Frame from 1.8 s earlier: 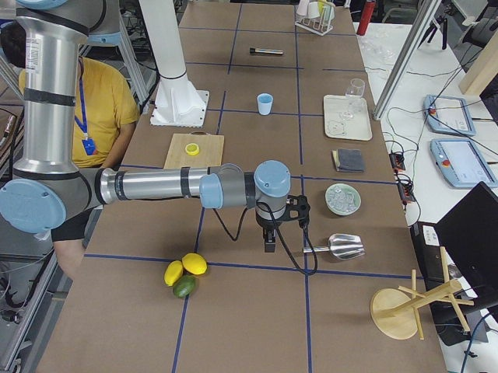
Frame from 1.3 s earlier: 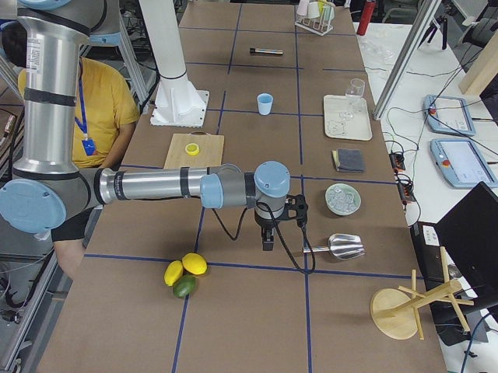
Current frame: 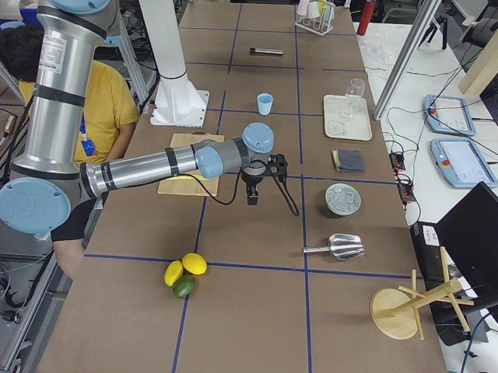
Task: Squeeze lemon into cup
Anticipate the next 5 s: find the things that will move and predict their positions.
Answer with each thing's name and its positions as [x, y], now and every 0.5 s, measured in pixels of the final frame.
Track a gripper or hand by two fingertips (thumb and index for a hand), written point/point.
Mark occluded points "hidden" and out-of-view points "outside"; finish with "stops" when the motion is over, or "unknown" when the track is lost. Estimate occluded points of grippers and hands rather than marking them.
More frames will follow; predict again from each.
yellow lemon slice: hidden hidden hidden [192, 148] [192, 148] [192, 148] [193, 149] [194, 149] [197, 147] [206, 137] [220, 121]
robot's right gripper: [248, 179]/[250, 201] [231, 153]/[230, 172] [201, 131]/[197, 147] [189, 135]/[184, 150] [189, 139]/[185, 154] [191, 141]/[186, 156] [193, 144]/[188, 157] [194, 145]/[190, 156] [196, 144]/[193, 154] [200, 140]/[196, 150] [208, 127]/[204, 137]

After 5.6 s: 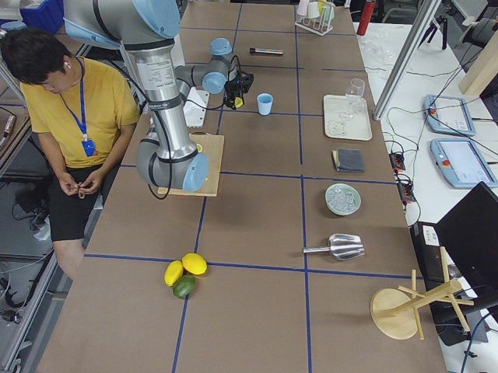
yellow lemon slice: [238, 102] [257, 94] [262, 94] [264, 94] hidden hidden hidden hidden hidden hidden hidden
robot's left gripper: outside outside outside outside outside outside outside [277, 5]/[273, 9] [278, 24]/[275, 29] [278, 37]/[277, 43] [278, 47]/[277, 53]
robot's right gripper: [238, 101]/[233, 110] [259, 91]/[254, 100] [262, 91]/[257, 99] [265, 92]/[260, 100] [266, 92]/[260, 101] [267, 91]/[260, 102] [268, 87]/[260, 100] [264, 94]/[256, 108] [260, 106]/[253, 122] [257, 115]/[250, 131] [256, 114]/[249, 131]

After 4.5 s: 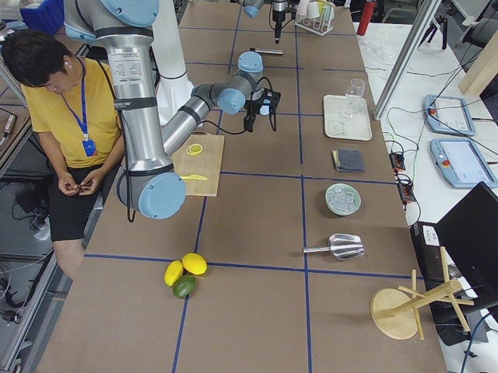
steel muddler with black tip: [266, 51] [266, 51] [266, 51] [267, 51] [269, 50] [274, 48] [277, 48] [278, 49] [278, 53] [277, 58] [274, 63]
hand on the left: [78, 186]/[78, 191] [77, 185]/[79, 189] [76, 185]/[78, 189] [75, 186]/[77, 190] [74, 187]/[76, 191] [74, 187]/[76, 192] [75, 188]/[76, 192] [78, 189]/[77, 193] [65, 146]/[62, 145] [46, 84]/[39, 75] [47, 84]/[39, 75]
robot's left gripper: [278, 37]/[277, 43] [278, 47]/[277, 53] [277, 49]/[276, 55] [277, 52]/[277, 54] [282, 49]/[281, 51] [287, 48]/[285, 50] [287, 51]/[285, 53] [289, 47]/[287, 49] stops

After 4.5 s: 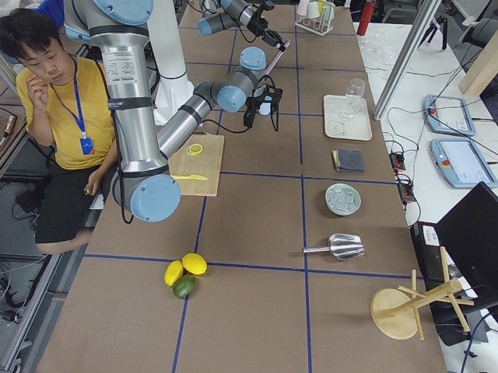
steel muddler with black tip: [277, 58] [274, 63] [271, 69] [270, 73] [270, 74] [271, 74] [272, 74] [273, 78] [273, 81] [271, 85] [269, 89]
hand on the left: [46, 84]/[39, 75] [47, 84]/[39, 75] [49, 85]/[39, 75] [49, 84]/[40, 74] [49, 84]/[41, 74] [51, 85]/[42, 75] [51, 86]/[43, 77] [52, 86]/[43, 78] [53, 92]/[45, 84] [64, 131]/[60, 128] [75, 169]/[74, 172]
robot's left gripper: [287, 49]/[285, 50] [287, 46]/[286, 47] [281, 53]/[279, 55] [275, 63]/[274, 65] [275, 63]/[274, 65] [276, 62]/[275, 65] [278, 62]/[277, 64] [279, 65]/[277, 67] [279, 70]/[277, 73] [277, 77]/[276, 80] [274, 79]/[273, 82]

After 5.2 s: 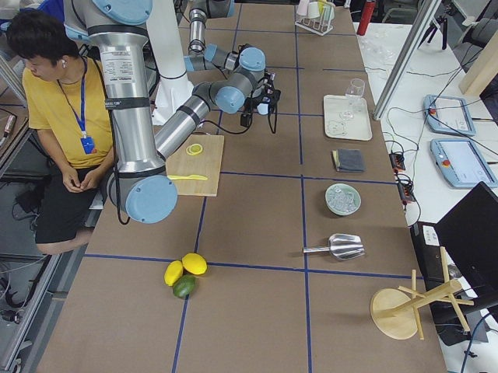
steel muddler with black tip: [268, 91] [272, 74] [274, 61] [274, 59] [273, 56] [272, 52] [270, 45] [269, 38] [268, 41] [267, 45] [266, 48]
hand on the left: [79, 185]/[80, 190] [75, 185]/[74, 189] [72, 185]/[70, 189] [75, 186]/[73, 191] [78, 188]/[76, 193] stops
robot's left gripper: [274, 79]/[272, 82] [275, 68]/[273, 70] [280, 48]/[278, 50] [279, 58]/[276, 60] [284, 54]/[281, 57] [287, 44]/[284, 46] [279, 32]/[277, 34] [279, 38]/[278, 40] [281, 41]/[281, 44] [278, 47]/[277, 50] [277, 48]/[276, 51]

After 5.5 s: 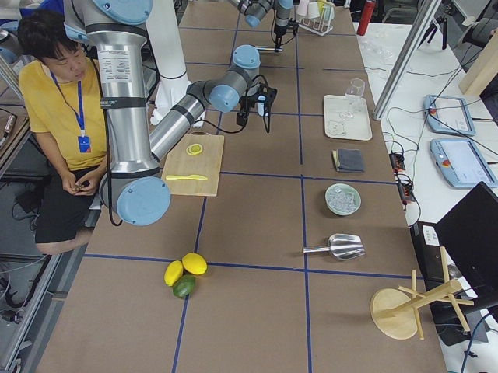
robot's left gripper: [276, 49]/[276, 51] [276, 49]/[276, 53] [277, 46]/[276, 54] [284, 35]/[282, 42] [291, 7]/[287, 14] outside outside outside stops
robot's right gripper: [251, 108]/[243, 125] [251, 108]/[243, 125] [251, 108]/[243, 125] [251, 110]/[243, 127] [252, 123]/[245, 141] [255, 156]/[252, 177] [254, 189]/[253, 213] [252, 199]/[252, 223] [252, 200]/[252, 224] [252, 200]/[252, 224] [251, 207]/[251, 231]

